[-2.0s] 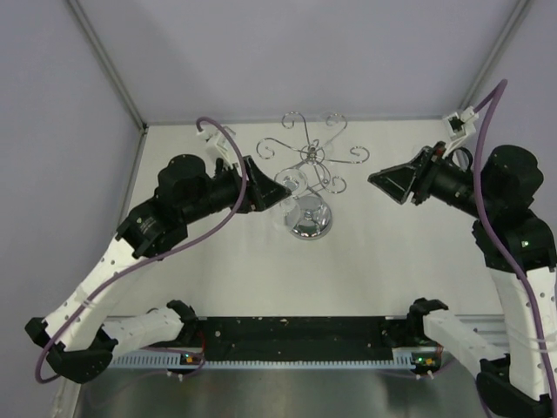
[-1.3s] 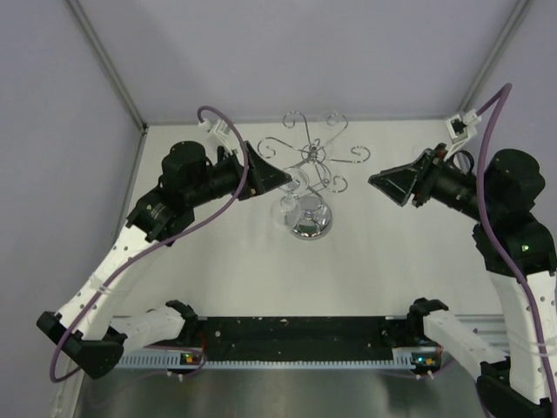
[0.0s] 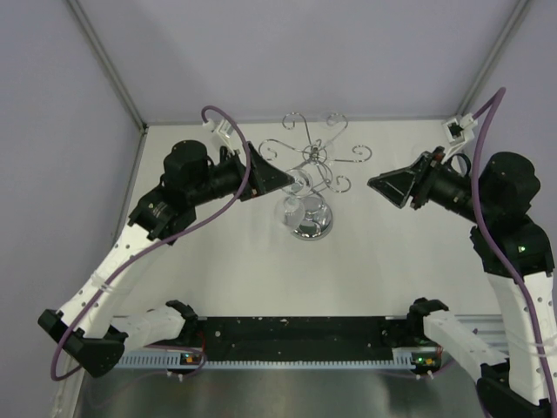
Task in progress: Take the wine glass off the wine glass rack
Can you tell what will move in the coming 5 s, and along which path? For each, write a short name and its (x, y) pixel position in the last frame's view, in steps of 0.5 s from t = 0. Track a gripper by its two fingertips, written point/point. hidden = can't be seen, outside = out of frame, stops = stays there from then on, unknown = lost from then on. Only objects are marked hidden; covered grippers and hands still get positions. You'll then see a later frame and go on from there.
robot's left gripper: (278, 184)/(293, 179) (277, 185)/(291, 180) (275, 186)/(289, 181) (278, 186)/(292, 181) (280, 186)/(294, 180) (280, 185)/(294, 180) (283, 184)/(297, 179) (287, 182)/(298, 178) (292, 183)/(294, 182) (292, 183)/(294, 183) (286, 186)/(287, 185)

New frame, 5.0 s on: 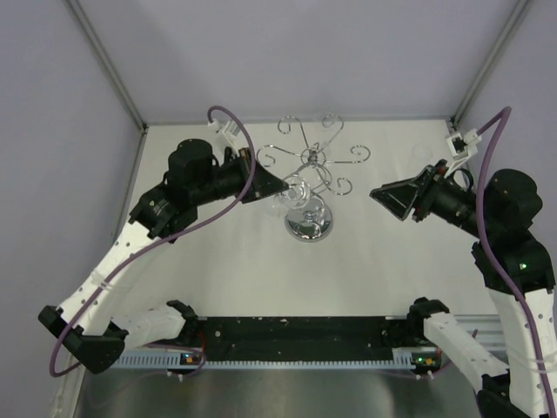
clear wine glass: (289, 196) (283, 189) (283, 182) (296, 176) (306, 182) (310, 194) (303, 207) (299, 215) (296, 217) (298, 193) (299, 171)
robot's left gripper: (286, 186)/(287, 185) (281, 176)/(282, 176) (281, 167)/(282, 167) (292, 158)/(293, 157) (307, 165)/(308, 164) (307, 176)/(308, 175) (294, 192)/(295, 192) (283, 210)/(283, 210) (277, 219)/(277, 220) (285, 191)/(284, 193) (287, 190)/(288, 192)
robot's right gripper: (371, 190)/(381, 185) (371, 190)/(381, 186) (371, 189)/(381, 185) (372, 191)/(381, 187) (369, 193)/(378, 189) (369, 194)/(378, 190) (366, 199)/(373, 196) (367, 217)/(368, 215) (372, 202)/(368, 204) (338, 183)/(336, 188) (316, 177)/(312, 181)

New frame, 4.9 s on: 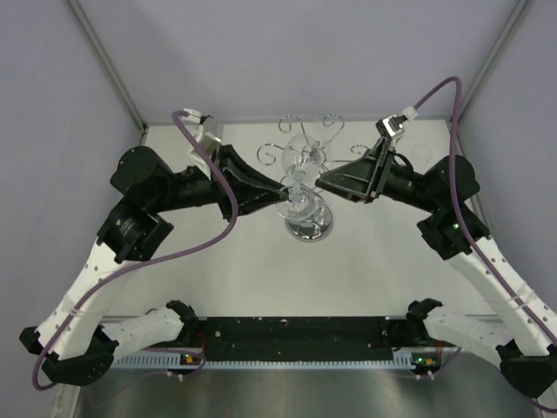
clear wine glass: (299, 172) (294, 162) (281, 158) (273, 148) (269, 152) (289, 166) (322, 206) (341, 232) (336, 238) (331, 241) (325, 245)
robot's left gripper: (287, 190)/(288, 192) (286, 187)/(286, 189) (277, 195)/(277, 197) (272, 199)/(272, 201) (270, 201)/(274, 217) (258, 213)/(259, 253) (280, 208)/(278, 227) (281, 207)/(281, 213) (289, 218)/(293, 219) (292, 220)/(297, 220) (294, 229)/(298, 228)
robot's right gripper: (320, 176)/(316, 180) (293, 174)/(290, 180) (274, 172)/(273, 177) (266, 172)/(266, 173) (263, 178)/(263, 178) (286, 193)/(286, 193) (324, 235)/(324, 233) (346, 258)/(347, 255) (347, 260)/(347, 258) (345, 265)/(346, 262) (337, 265)/(338, 263)

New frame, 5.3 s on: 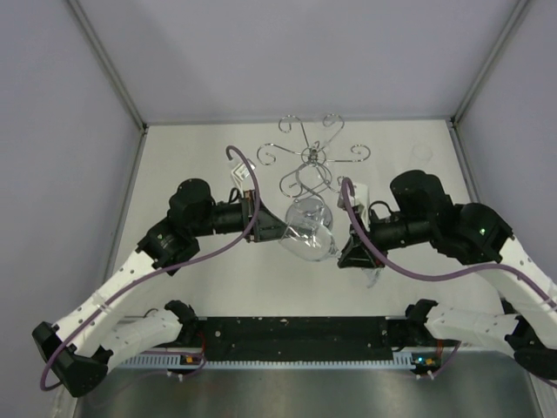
clear wine glass: (323, 246) (320, 247) (316, 260) (298, 255) (269, 233) (255, 206) (251, 186) (255, 179) (253, 178) (249, 178) (247, 179)
robot's left gripper: (294, 232)/(296, 233) (292, 238)/(292, 238) (288, 247)/(288, 247) (271, 242)/(272, 243) (240, 223)/(242, 223) (224, 191)/(225, 191) (228, 162)/(229, 162) (234, 160)/(235, 160) (236, 163)/(237, 164) stops
robot's right gripper: (339, 262)/(339, 259) (337, 260)/(338, 257) (332, 262)/(336, 245) (331, 257)/(337, 239) (330, 256)/(336, 238) (325, 251)/(332, 234) (326, 253)/(333, 236) (327, 254)/(334, 238) stops

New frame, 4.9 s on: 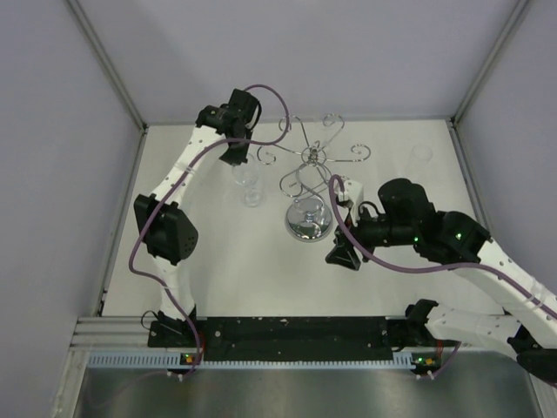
robot's left gripper: (232, 164)/(233, 164) (232, 168)/(234, 168) (229, 167)/(236, 169) (230, 167)/(240, 170) (228, 159)/(240, 162) (215, 153)/(230, 155) (218, 171)/(236, 173) (231, 183)/(251, 189) (238, 190)/(261, 201) (242, 197)/(264, 207) (242, 198)/(264, 208)
robot's right gripper: (327, 258)/(334, 242) (327, 259)/(334, 242) (327, 259)/(335, 241) (326, 258)/(334, 240) (325, 258)/(334, 241) (332, 213)/(349, 198) (337, 140)/(359, 137) (337, 108)/(356, 111) (333, 92)/(346, 93) (322, 106)/(330, 107) (321, 111)/(326, 112)

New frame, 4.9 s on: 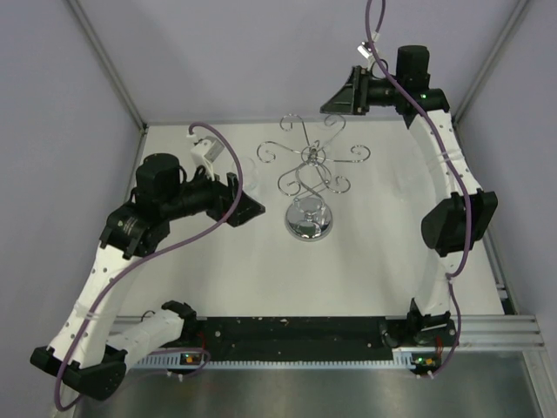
slim clear flute glass: (327, 139) (327, 139) (327, 138) (328, 134) (332, 135) (335, 136) (335, 128) (338, 129) (338, 130) (335, 130) (333, 133)
robot's right gripper: (321, 111)/(327, 111) (320, 112)/(325, 113) (320, 112)/(325, 112) (316, 113)/(321, 112) (319, 118)/(325, 117) (325, 122)/(326, 122) (327, 121)/(327, 121) (335, 107)/(335, 107) (338, 111)/(339, 111) (342, 115)/(342, 115) (324, 124)/(324, 124)

